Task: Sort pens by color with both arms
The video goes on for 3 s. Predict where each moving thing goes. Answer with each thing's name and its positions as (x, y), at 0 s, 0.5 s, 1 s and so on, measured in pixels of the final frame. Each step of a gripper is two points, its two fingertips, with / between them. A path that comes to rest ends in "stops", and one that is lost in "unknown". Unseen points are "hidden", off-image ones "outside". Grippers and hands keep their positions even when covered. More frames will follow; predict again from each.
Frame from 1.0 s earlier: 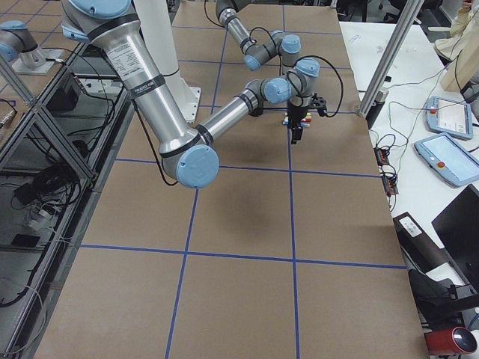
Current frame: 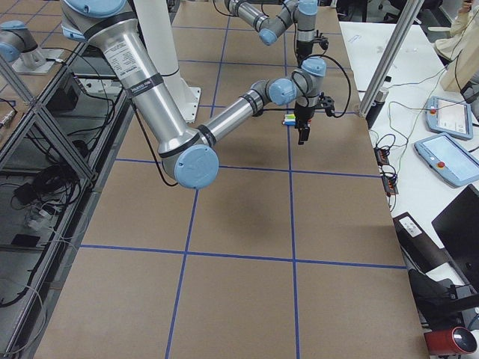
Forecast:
robot's left gripper: (299, 75)/(302, 83) (309, 48)/(311, 54) (310, 18)/(309, 23) outside/(299, 4) outside outside outside
robot's right gripper: (296, 129)/(300, 144) (312, 138)/(316, 155) (328, 154)/(332, 173) (333, 174)/(340, 195) (316, 195)/(323, 218) (293, 204)/(298, 228) (285, 202)/(289, 227)

